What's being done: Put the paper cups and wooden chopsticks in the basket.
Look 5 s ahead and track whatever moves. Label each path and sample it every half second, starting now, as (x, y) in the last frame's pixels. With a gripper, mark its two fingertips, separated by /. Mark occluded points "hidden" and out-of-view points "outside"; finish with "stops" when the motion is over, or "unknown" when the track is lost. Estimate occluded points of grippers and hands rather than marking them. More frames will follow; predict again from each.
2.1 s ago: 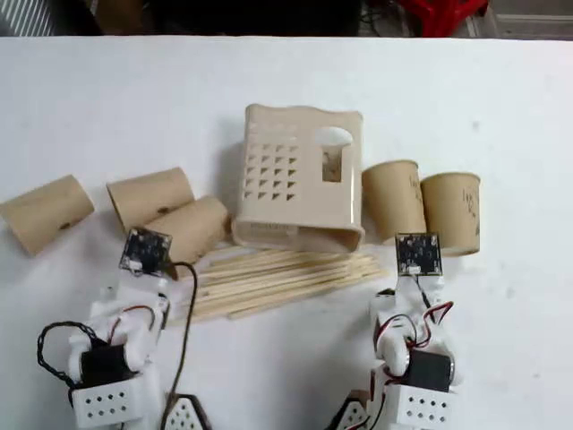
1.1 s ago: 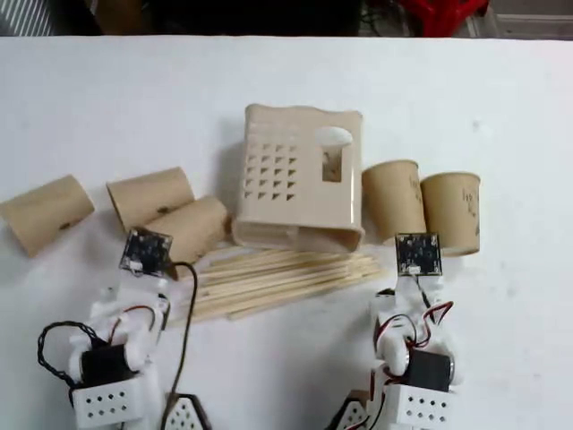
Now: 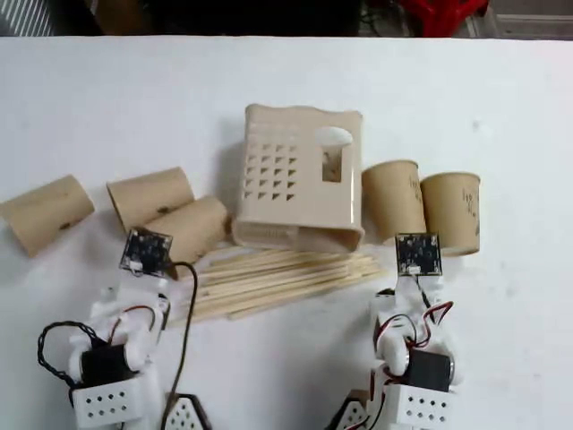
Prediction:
beige plastic basket: (300, 177) (300, 177) (300, 177) (300, 177) (300, 177) (300, 177) (300, 177) (300, 177) (298, 168) (293, 145) (290, 126)
brown paper cup: (150, 200) (150, 200) (150, 200) (150, 200) (150, 200) (150, 200) (150, 200) (150, 200) (149, 197) (145, 190) (142, 185)
brown paper cup: (186, 234) (186, 234) (186, 234) (186, 234) (186, 234) (186, 234) (186, 234) (186, 234) (184, 233) (178, 231) (173, 229)
left gripper: (150, 264)/(159, 267) (150, 264)/(159, 267) (150, 264)/(159, 267) (164, 267)/(173, 270) (152, 264)/(162, 267) (134, 260)/(145, 262) (124, 258)/(134, 260) stops
right gripper: (401, 271)/(411, 271) (401, 271)/(411, 271) (402, 271)/(412, 271) (398, 272)/(407, 271) (387, 242)/(400, 239) (376, 204)/(392, 199) (355, 161)/(380, 154) (334, 150)/(366, 141) (331, 144)/(360, 136) (335, 124)/(355, 119) (341, 104)/(354, 102)

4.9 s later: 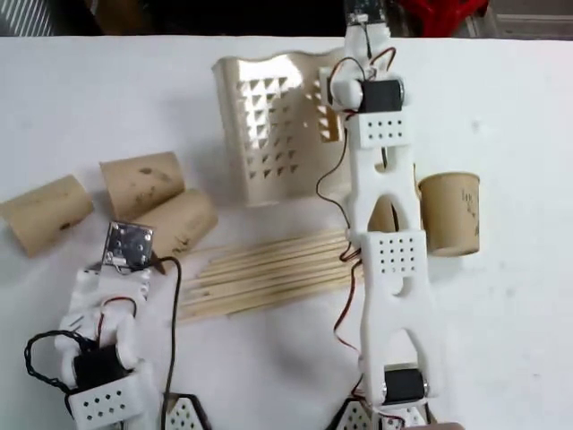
beige plastic basket: (289, 127) (294, 121) (300, 130) (294, 140) (280, 145) (276, 146) (274, 144) (273, 141) (282, 145) (297, 153) (301, 157)
left gripper: (124, 258)/(134, 260) (121, 257)/(132, 259) (106, 233)/(118, 235) (97, 176)/(114, 178) (97, 107)/(121, 109) (159, 120)/(185, 114) (195, 131)/(219, 126) (214, 140)/(231, 142) (225, 144)/(241, 147) (224, 141)/(246, 145) (220, 139)/(243, 141)
right gripper: (338, 107)/(351, 106) (351, 92)/(364, 89) (363, 98)/(376, 95) (345, 100)/(359, 95) (309, 91)/(322, 81) (306, 91)/(321, 77) (310, 103)/(326, 89) (319, 123)/(335, 113) (329, 142)/(351, 133) (337, 162)/(366, 151) (336, 181)/(368, 167)

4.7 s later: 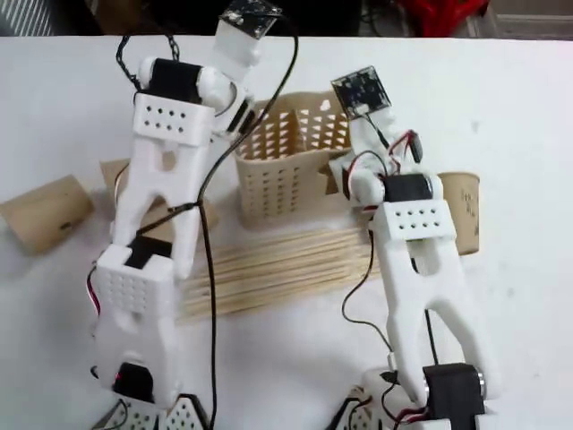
brown paper cup: (173, 229) (173, 229) (173, 229) (173, 229) (173, 229) (174, 230) (191, 237) (196, 238) (182, 232) (170, 228) (161, 225)
left gripper: (224, 140)/(248, 143) (217, 138)/(240, 139) (197, 127)/(217, 127) (154, 122)/(178, 123) (132, 176)/(159, 175) (145, 241)/(164, 241) (154, 260)/(166, 263) (154, 264)/(163, 267) stops
right gripper: (340, 170)/(372, 158) (332, 188)/(365, 173) (335, 205)/(365, 191) (348, 222)/(372, 212) (355, 240)/(371, 235) (357, 255)/(371, 249) (356, 259)/(369, 254) (356, 259)/(369, 254) (366, 255)/(380, 251) (383, 249)/(399, 246) (405, 230)/(427, 231)

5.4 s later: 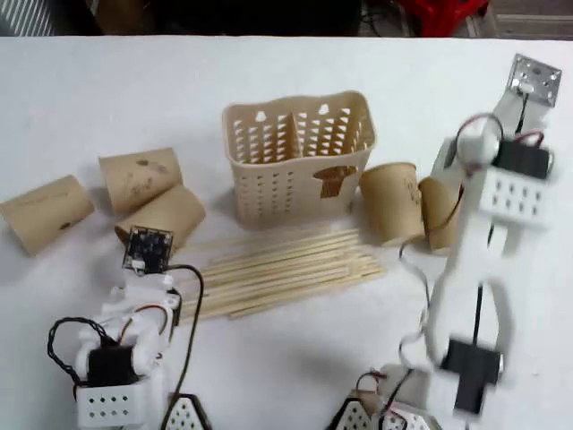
brown paper cup: (451, 213) (451, 213) (462, 219) (472, 225) (514, 203) (428, 116) (344, 66) (326, 76) (331, 104) (333, 136) (333, 136)
right gripper: (441, 177)/(479, 186) (445, 165)/(476, 177) (465, 176)/(488, 186) (485, 187)/(499, 195) (534, 173)/(545, 179) (445, 105)/(456, 104) (367, 64)/(378, 60) (346, 71)/(357, 67) (350, 86)/(366, 84) (346, 106)/(376, 104) (369, 130)/(397, 129)

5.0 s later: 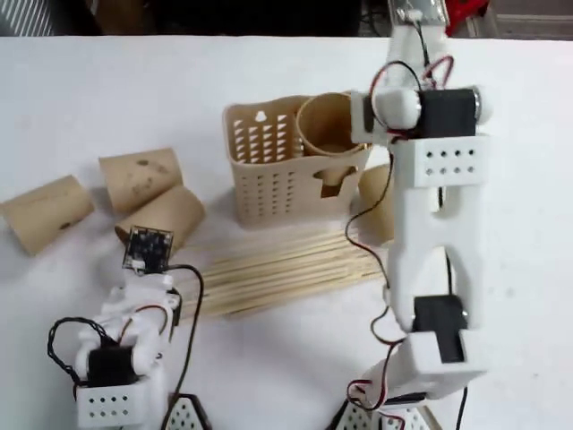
brown paper cup: (392, 203) (392, 203) (392, 210) (400, 202) (423, 173) (386, 79) (347, 61) (343, 70) (341, 92) (334, 121) (334, 125)
brown paper cup: (161, 225) (161, 225) (161, 225) (161, 225) (161, 225) (161, 225) (161, 225) (161, 225) (161, 225) (161, 225) (151, 219)
left gripper: (154, 264)/(163, 267) (154, 264)/(163, 267) (154, 264)/(163, 267) (154, 264)/(163, 267) (154, 264)/(163, 267) (154, 264)/(163, 267) (154, 264)/(163, 267) (154, 264)/(163, 267) (154, 264)/(163, 267) (154, 264)/(163, 267) (116, 245)/(141, 251)
right gripper: (369, 130)/(397, 129) (430, 152)/(460, 161) (403, 167)/(434, 177) (402, 171)/(428, 180) (439, 160)/(452, 164) (410, 97)/(421, 102) (371, 81)/(382, 85) (367, 84)/(378, 88) (366, 95)/(381, 98) (360, 111)/(383, 113) (376, 118)/(401, 118)

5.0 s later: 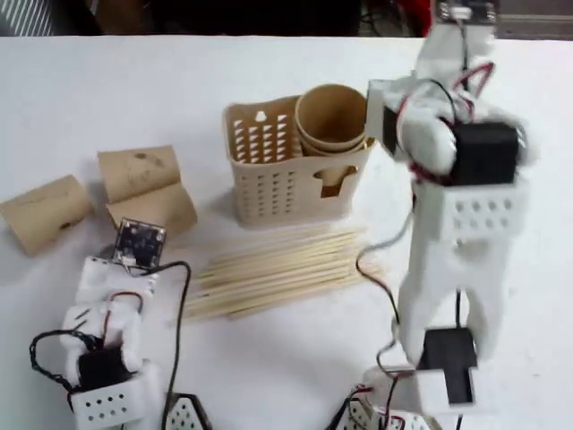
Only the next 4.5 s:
brown paper cup: (47, 214) (47, 214) (47, 214) (49, 200) (50, 193) hidden (242, 70) (271, 80) (309, 92) (331, 116)
brown paper cup: (139, 174) (137, 167) (134, 150) stops
left gripper: (116, 245)/(141, 251) (29, 230)/(75, 249) (2, 220)/(25, 228) (32, 209)/(51, 216) (34, 188)/(48, 194) (73, 150)/(83, 155) (215, 100)/(224, 106) (271, 99)/(280, 106) (305, 110)/(314, 117) (304, 102)/(328, 125)
right gripper: (376, 118)/(401, 118) (369, 168)/(391, 166) (369, 229)/(387, 226) (367, 229)/(383, 226) (365, 231)/(381, 227) (369, 240)/(384, 236) (382, 256)/(395, 253) (384, 263)/(396, 259) (383, 266)/(395, 263) (383, 267)/(395, 263)

